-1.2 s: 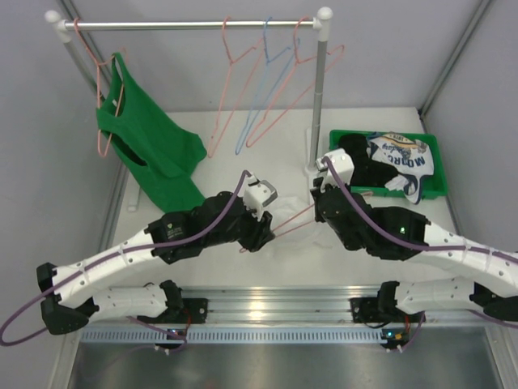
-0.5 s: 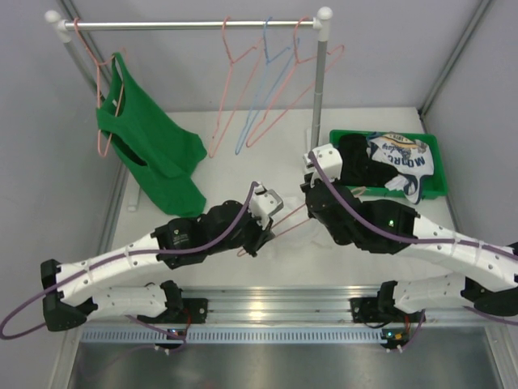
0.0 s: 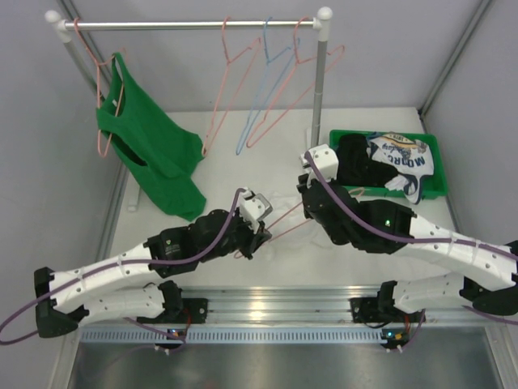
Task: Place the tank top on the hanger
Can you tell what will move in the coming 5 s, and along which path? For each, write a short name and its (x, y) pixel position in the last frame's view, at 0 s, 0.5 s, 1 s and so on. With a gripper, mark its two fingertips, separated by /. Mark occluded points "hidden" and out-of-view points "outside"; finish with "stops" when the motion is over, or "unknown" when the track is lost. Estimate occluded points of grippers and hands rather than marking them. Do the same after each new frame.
pink wire hanger: (297, 218) (276, 208) (261, 205) (246, 203) (221, 195) (195, 154) (181, 125) (170, 101) (163, 82) (146, 67) (147, 79)
white tank top: (294, 225) (291, 228) (286, 228) (281, 229) (269, 218) (237, 189) (216, 165) (205, 151) (198, 142) (188, 136) (188, 144)
robot's left gripper: (269, 233)/(270, 234) (259, 232)/(260, 233) (249, 237)/(250, 238) (231, 237)/(232, 237) (211, 225)/(212, 225) (192, 184)/(193, 183) (179, 157)/(181, 157) (166, 138)/(168, 138) (160, 123)/(162, 123) (146, 107)/(147, 107) (148, 115)/(150, 115)
robot's right gripper: (303, 188)/(309, 186) (292, 191)/(321, 181) (292, 187)/(326, 176) (295, 187)/(329, 176) (298, 190)/(331, 179) (304, 190)/(337, 179) stops

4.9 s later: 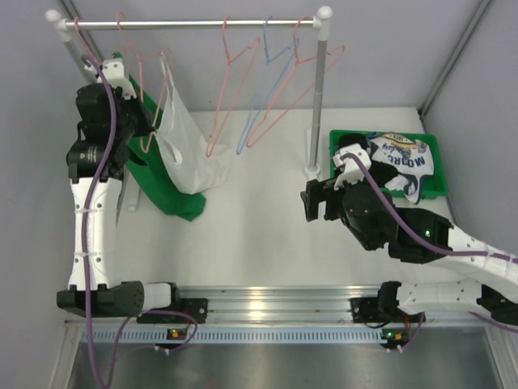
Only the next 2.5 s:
pink wire hanger: (147, 79) (146, 81) (143, 83) (141, 85) (139, 87) (138, 88)
robot's left gripper: (147, 114)/(149, 114) (147, 117)/(150, 117) (134, 120)/(148, 117) (117, 115)/(136, 110) (167, 153)/(186, 152) (191, 209)/(205, 205)
robot's right gripper: (303, 192)/(335, 181) (302, 192)/(335, 180) (299, 194)/(332, 181) (298, 195)/(330, 182) (310, 200)/(343, 190) (318, 213)/(350, 206)

